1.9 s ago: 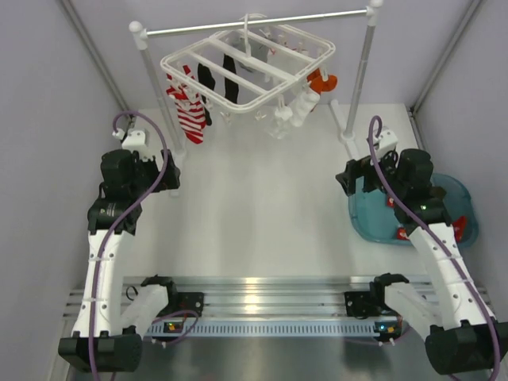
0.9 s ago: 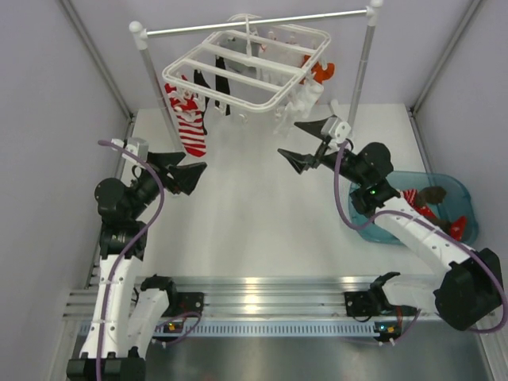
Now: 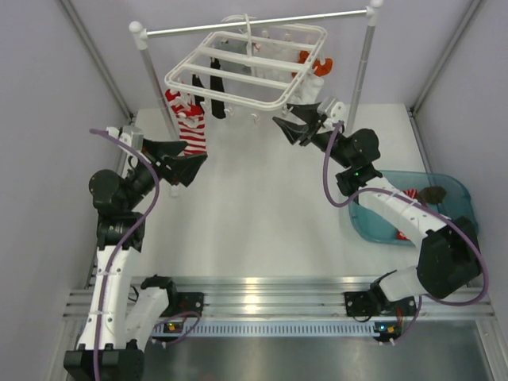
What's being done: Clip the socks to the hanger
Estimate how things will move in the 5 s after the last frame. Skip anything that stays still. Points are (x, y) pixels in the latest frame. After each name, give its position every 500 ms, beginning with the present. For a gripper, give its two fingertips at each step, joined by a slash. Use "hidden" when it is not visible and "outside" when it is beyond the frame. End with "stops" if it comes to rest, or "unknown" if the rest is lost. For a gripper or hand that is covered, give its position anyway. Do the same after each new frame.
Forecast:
robot's left gripper: (187, 142)/(205, 152) (197, 131)/(211, 142) (236, 116)/(248, 128) (254, 126)/(265, 133) (249, 122)/(264, 124) (251, 119)/(267, 122) (256, 117)/(265, 119) (257, 114)/(264, 115) (260, 115)/(265, 116) stops
robot's right gripper: (274, 116)/(283, 104) (275, 116)/(278, 111) (268, 109)/(271, 105) (260, 127)/(263, 124) (258, 131)/(260, 127) (257, 130)/(259, 126) (257, 130)/(258, 126) (253, 141)/(261, 124) (258, 139)/(266, 124) (263, 124)/(264, 120) (261, 123)/(263, 119)

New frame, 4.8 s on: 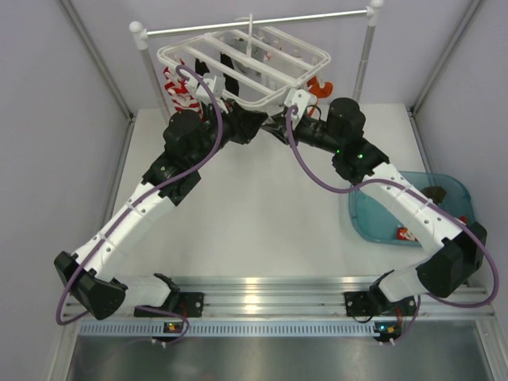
robot's left gripper: (261, 113)/(266, 114) (262, 108)/(268, 109) (265, 107)/(272, 108) (265, 106)/(271, 107) (265, 104)/(270, 104) (266, 108)/(271, 109) (266, 108)/(271, 109) (263, 109)/(268, 110) stops
robot's right gripper: (261, 124)/(263, 120) (261, 122)/(264, 118) (259, 122)/(261, 118) (259, 122)/(261, 118) (265, 141)/(277, 118) (269, 134)/(279, 111) (260, 135)/(269, 112) (351, 170)/(372, 149) (398, 204)/(409, 191) (393, 205)/(395, 188) (391, 195)/(391, 194)

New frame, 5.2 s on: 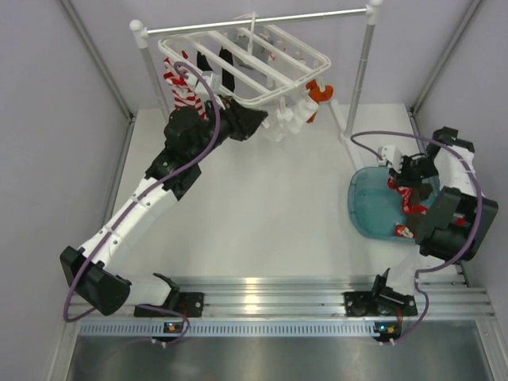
red Christmas sock: (407, 198) (395, 176) (343, 166) (291, 161) (278, 155) (275, 155) (273, 154) (273, 154) (272, 154) (271, 153) (269, 151)
robot's right gripper: (395, 185)/(395, 184) (395, 162)/(395, 161) (337, 148)/(337, 147) (279, 144)/(279, 143) (273, 133)/(273, 132) (270, 133)/(270, 132) stops

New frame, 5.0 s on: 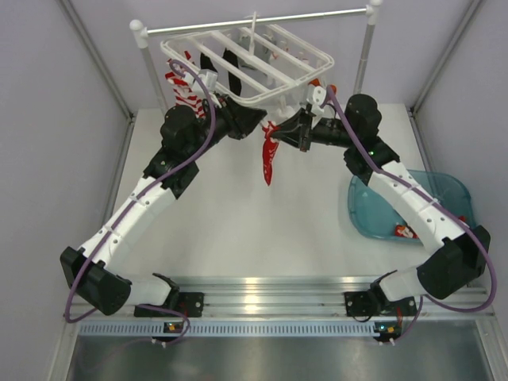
white clip hanger: (248, 64) (250, 64) (252, 64) (256, 65) stops
robot's left gripper: (260, 110)/(265, 111) (261, 110)/(265, 110) (260, 109)/(264, 109) (256, 112)/(266, 112) (230, 118)/(242, 121) (220, 117)/(231, 120) (231, 110)/(233, 111) (233, 109)/(234, 109) (235, 111)/(237, 111) stops
robot's right gripper: (268, 132)/(268, 131) (268, 129)/(268, 128) (267, 128)/(268, 127) (268, 128)/(268, 127) (269, 128)/(269, 127) (271, 129)/(272, 128) (272, 127)/(272, 126) (274, 123)/(279, 112) (250, 139)/(253, 126) (242, 131)/(248, 116) (243, 121)/(244, 117)

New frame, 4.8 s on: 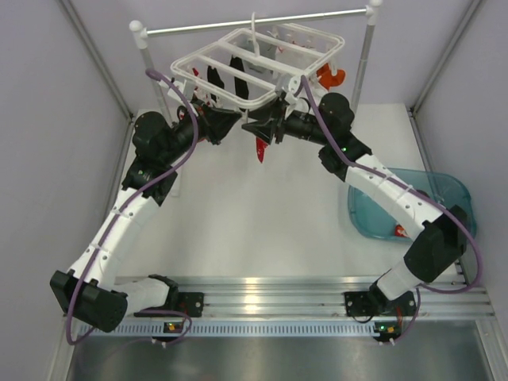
red Christmas sock: (262, 138) (270, 148) (266, 149) (262, 151) (261, 152) (261, 152) (262, 149) (264, 145) (266, 142) (268, 138) (262, 152)
robot's left gripper: (239, 112)/(240, 113) (230, 109)/(240, 112) (229, 110)/(239, 113) (228, 121)/(239, 124) (228, 120)/(242, 123) (231, 116)/(244, 118) (236, 114)/(237, 114) stops
robot's right gripper: (241, 125)/(245, 115) (242, 124)/(244, 120) (240, 127)/(241, 124) (241, 126)/(242, 123) (238, 127)/(240, 124) (237, 128)/(239, 124) (239, 127)/(240, 124) (241, 146)/(252, 122) (338, 162)/(352, 140) (446, 197)/(459, 194) (465, 216)/(477, 217)

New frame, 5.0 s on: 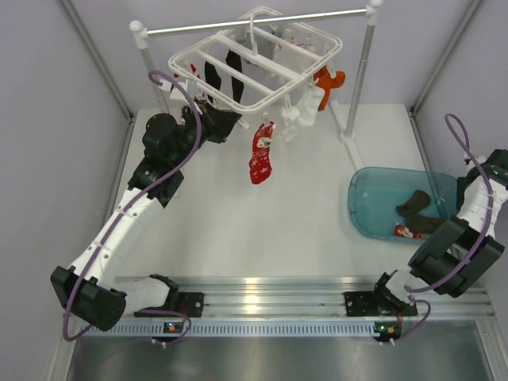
red Christmas sock: (261, 153) (267, 148) (268, 145) (267, 148) (266, 144) (263, 154) (267, 145) (268, 146) (266, 150) stops
red Christmas sock: (433, 230) (433, 230) (439, 224) (445, 207) (401, 172) (367, 183) (382, 186) (392, 210) (394, 215) (394, 218) (394, 225)
robot's right gripper: (465, 216)/(477, 217) (456, 222)/(466, 224) (455, 226)/(456, 226) (473, 177)/(474, 177) (398, 147)/(399, 146) (374, 157)/(375, 157) (402, 159)/(403, 159) (411, 192)/(413, 193) (420, 200)/(441, 189) (376, 232)/(377, 210) (374, 235)/(371, 216)

